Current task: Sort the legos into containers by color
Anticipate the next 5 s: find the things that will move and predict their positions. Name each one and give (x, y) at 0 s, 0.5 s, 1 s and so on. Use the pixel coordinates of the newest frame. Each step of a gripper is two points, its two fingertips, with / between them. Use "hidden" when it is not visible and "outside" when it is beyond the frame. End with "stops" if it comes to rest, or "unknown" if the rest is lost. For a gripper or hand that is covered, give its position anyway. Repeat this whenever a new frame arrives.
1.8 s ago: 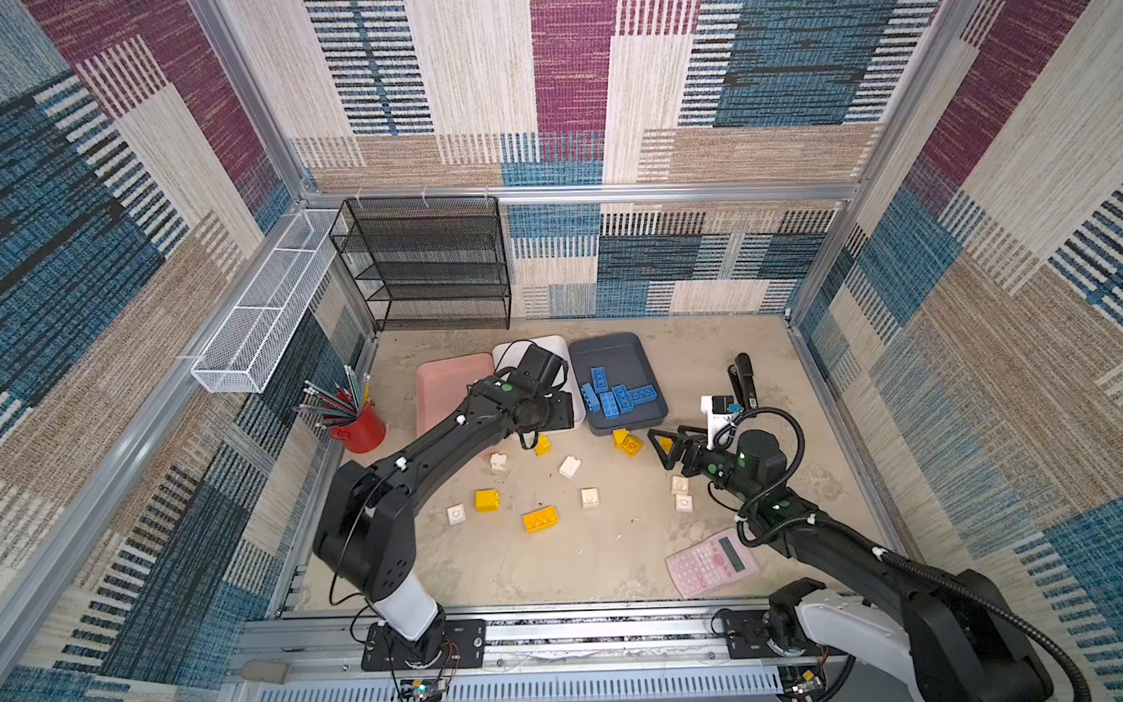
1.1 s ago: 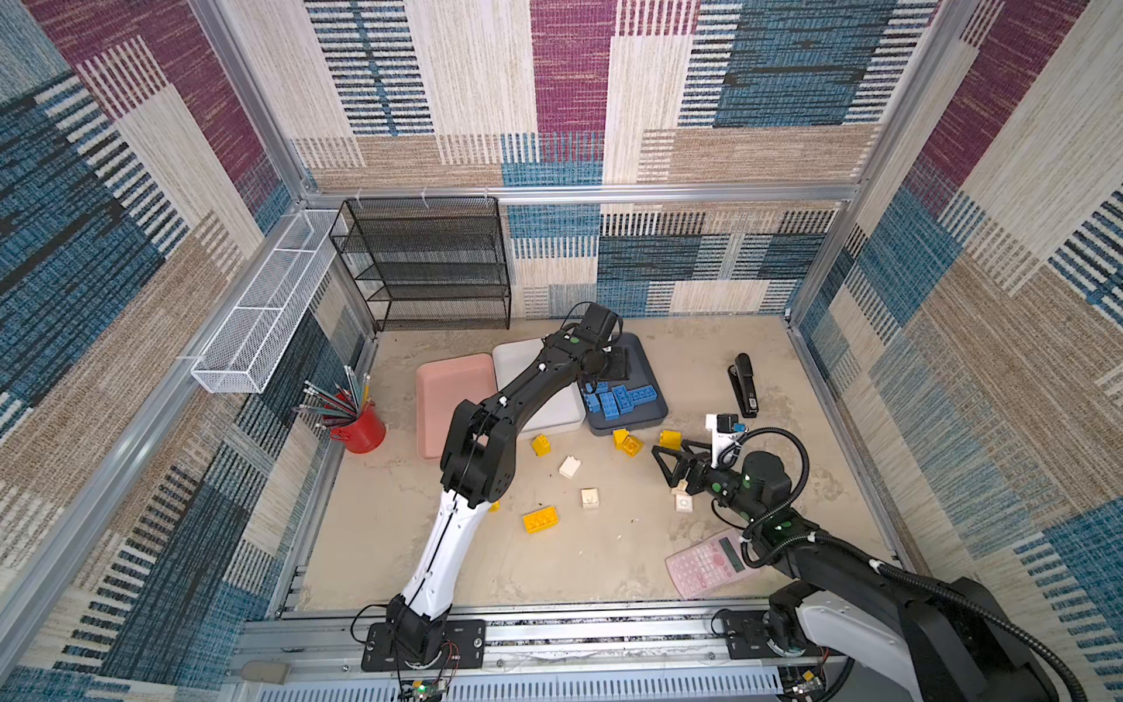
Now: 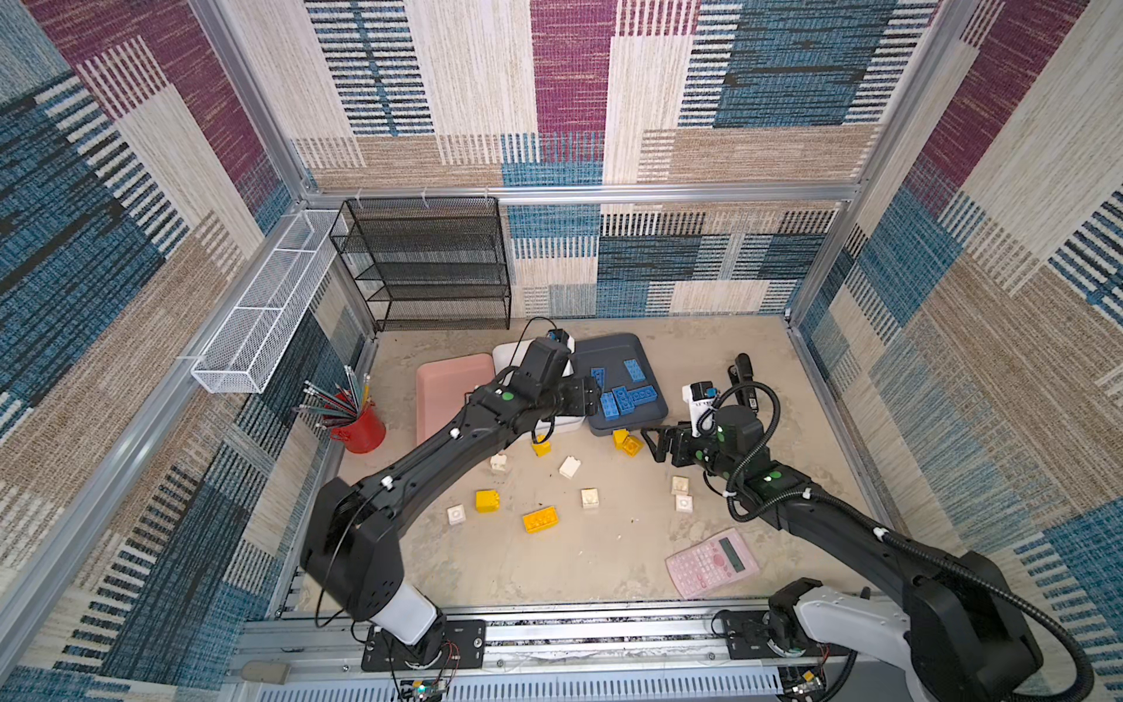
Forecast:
small yellow lego brick: (621, 437) (621, 437) hidden hidden hidden (574, 415) (552, 410) stops
left gripper: (600, 384)/(598, 414) (555, 455)/(551, 484) (548, 464)/(544, 495) (542, 473)/(538, 505) (535, 483)/(532, 516) (519, 499)/(515, 532) (510, 509)/(509, 540) (506, 504)/(509, 534) (505, 494)/(509, 522) (505, 487)/(509, 511) (510, 468)/(513, 491)
right gripper: (642, 430)/(658, 462) (612, 439)/(623, 462) (611, 438)/(621, 460) (609, 436)/(618, 458) (607, 435)/(616, 456) (569, 411)/(582, 433) (543, 399)/(557, 420) (553, 413)/(569, 437) (577, 445)/(599, 473) (586, 466)/(613, 499) (588, 470)/(617, 504)

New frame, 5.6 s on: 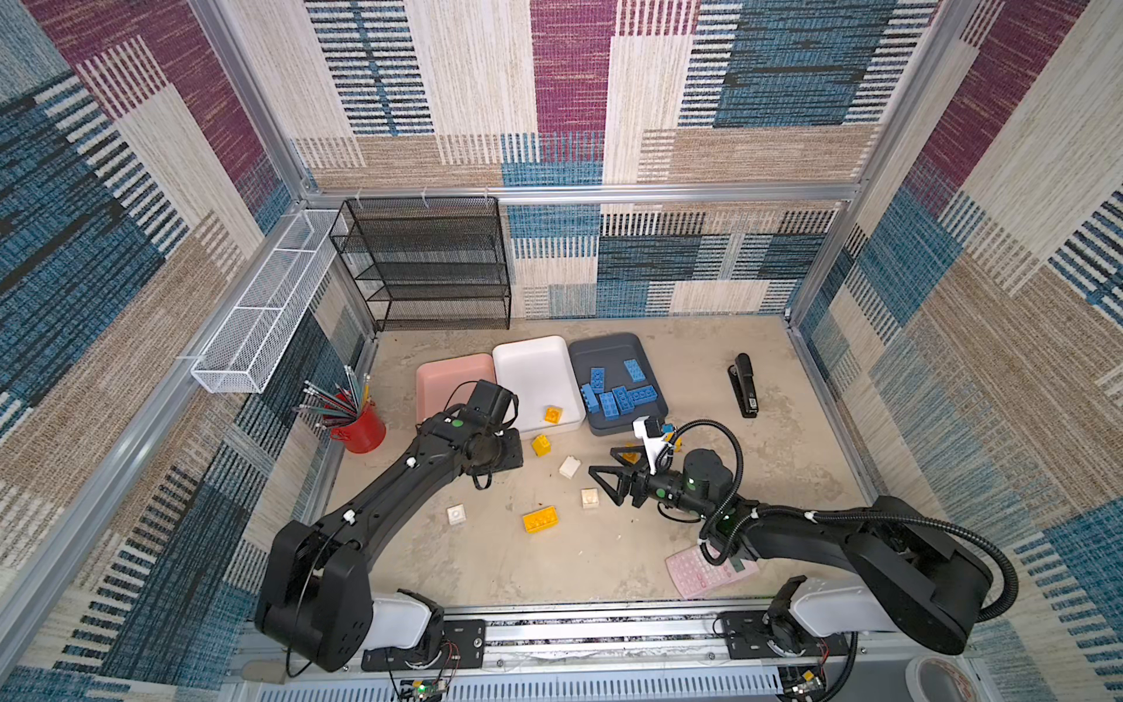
left gripper: (518, 441)/(519, 463) (545, 391)/(547, 413) (558, 364)/(560, 388) (542, 365)/(545, 394) (517, 391)/(519, 423) (506, 425)/(503, 459) (495, 460)/(488, 495) stops
right gripper: (590, 469)/(619, 504) (589, 469)/(619, 505) (584, 469)/(613, 503) (563, 472)/(589, 502) (540, 474)/(561, 500) (536, 462)/(553, 487) (532, 449)/(544, 474) (533, 449)/(544, 470) (542, 445)/(554, 470) (551, 412)/(563, 435) (540, 388)/(552, 410)

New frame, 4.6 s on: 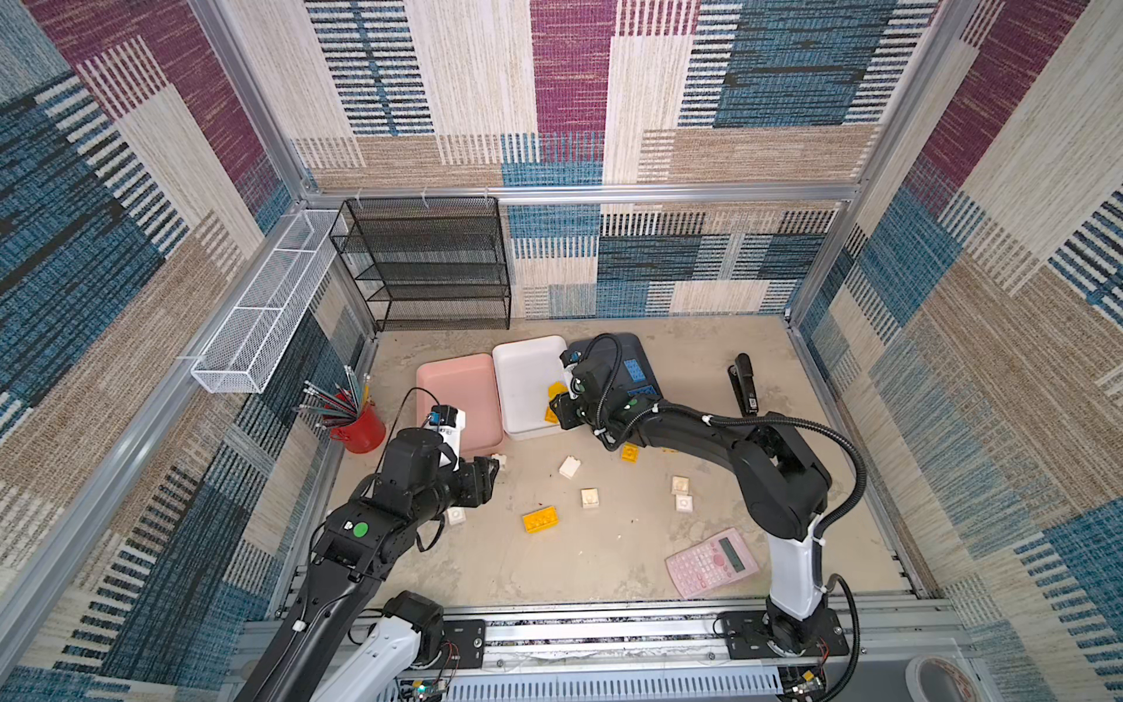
long yellow lego brick: (540, 519) (540, 519) (540, 519) (540, 519) hidden hidden hidden hidden hidden hidden (537, 409)
left gripper: (498, 462)/(490, 498) (502, 462)/(495, 497) (517, 475)/(512, 510) (540, 491)/(539, 526) (560, 496)/(561, 528) (566, 498)/(567, 525) (562, 503)/(564, 525) (564, 484)/(566, 504) (563, 444)/(565, 463) (557, 399)/(560, 418) (555, 365)/(560, 391)
right gripper: (553, 404)/(565, 426) (537, 384)/(549, 405) (551, 395)/(566, 419) (597, 429)/(613, 461) (621, 444)/(637, 482) stops

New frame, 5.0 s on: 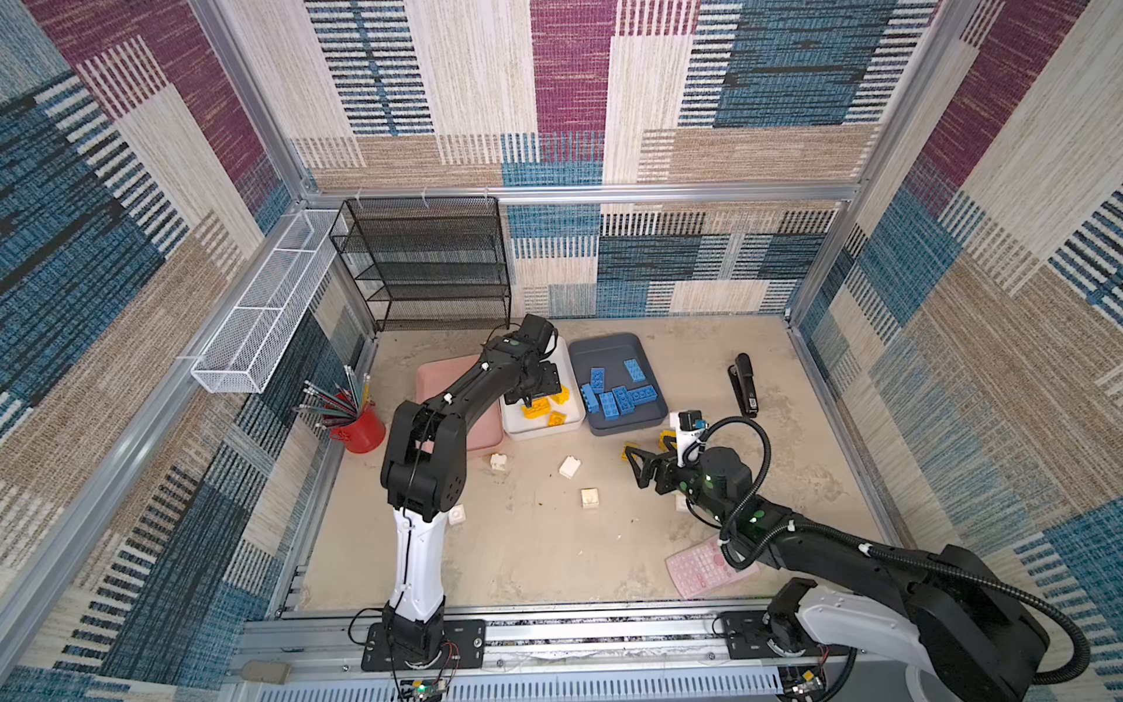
small yellow lego brick: (630, 453) (630, 453) hidden hidden hidden hidden hidden hidden hidden (528, 423) (528, 424)
left gripper: (555, 365)/(560, 391) (546, 360)/(551, 388) (507, 386)/(514, 419) (483, 442)/(484, 479) (488, 448)/(488, 484) (488, 448)/(488, 484) (488, 448)/(488, 484) (489, 448)/(489, 484) (495, 448)/(495, 483) stops
right gripper: (626, 448)/(642, 488) (623, 442)/(639, 481) (621, 439)/(623, 470) (612, 441)/(611, 465) (598, 435)/(607, 460) (591, 439)/(605, 462) (585, 443)/(597, 468) (580, 433)/(584, 460) (540, 411)/(549, 436) (519, 397)/(534, 422) (531, 402)/(547, 425)

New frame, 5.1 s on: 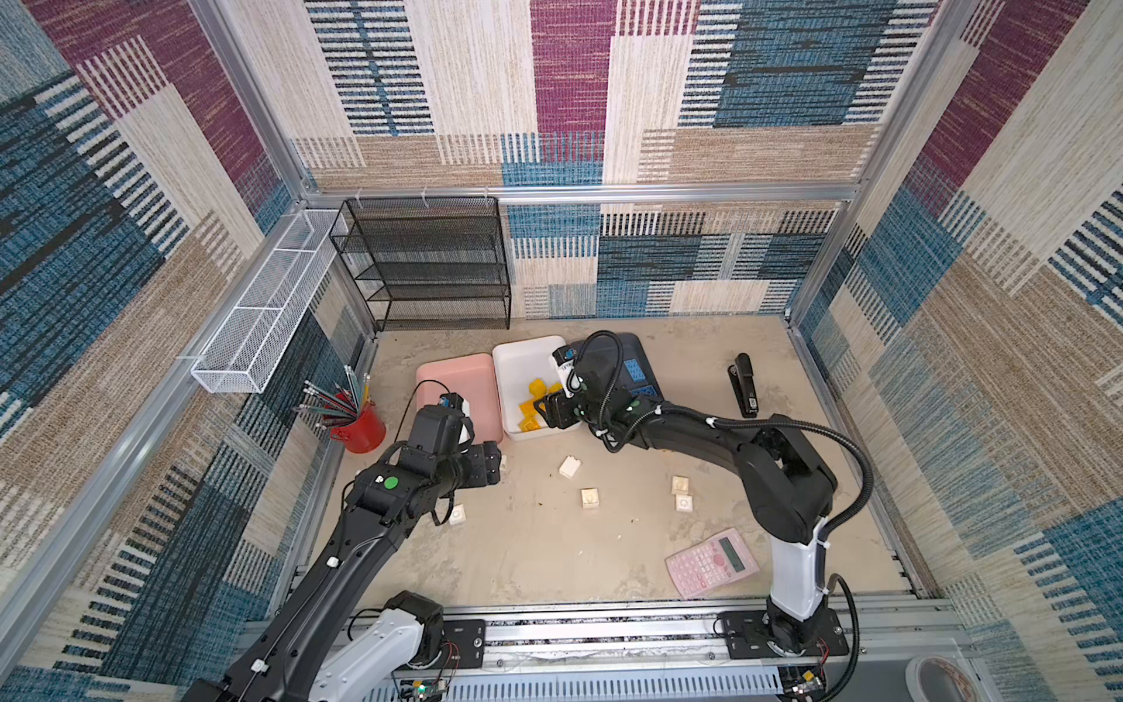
small yellow lego brick: hidden hidden (670, 441) hidden hidden hidden hidden (635, 446) hidden hidden hidden
left gripper: (500, 448)/(498, 481) (531, 453)/(530, 487) (566, 460)/(566, 494) (577, 462)/(577, 496) (582, 463)/(580, 496) (584, 462)/(582, 495) (580, 460)/(578, 494) (547, 475)/(546, 510) (535, 481)/(535, 516) stops
right gripper: (535, 404)/(551, 426) (598, 415)/(607, 444) (654, 422)/(654, 452) (659, 424)/(657, 451) (651, 426)/(649, 450) (649, 429)/(648, 451) (649, 429)/(649, 451) (620, 407)/(627, 434) (611, 414)/(617, 442) (609, 427)/(613, 455) (612, 432)/(615, 458)

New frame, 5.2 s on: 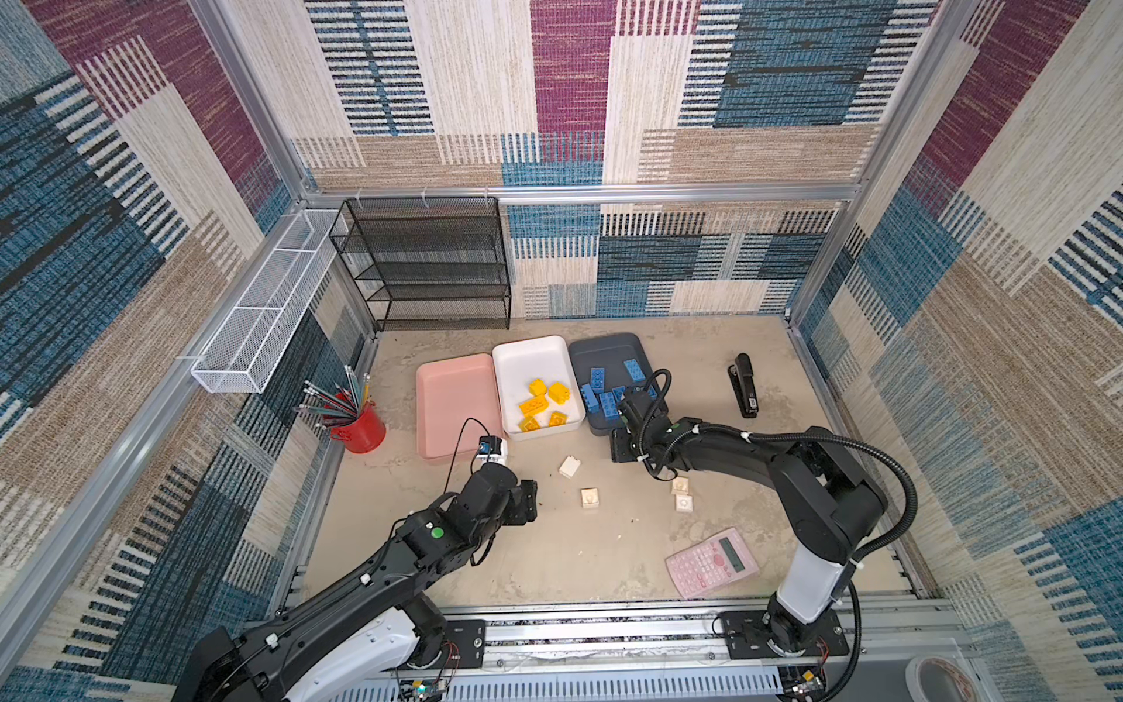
left gripper: (533, 483)/(533, 519) (535, 483)/(533, 519) (530, 487)/(529, 523) (526, 491)/(525, 526) (520, 484)/(523, 517) (515, 476)/(520, 506) (519, 455)/(525, 481) (515, 447)/(520, 469) stops
right gripper: (612, 433)/(616, 460) (611, 441)/(616, 467) (581, 417)/(590, 441) (552, 394)/(565, 416) (547, 390)/(562, 412) (549, 390)/(564, 414) (590, 428)/(612, 460) (601, 442)/(625, 477) stops

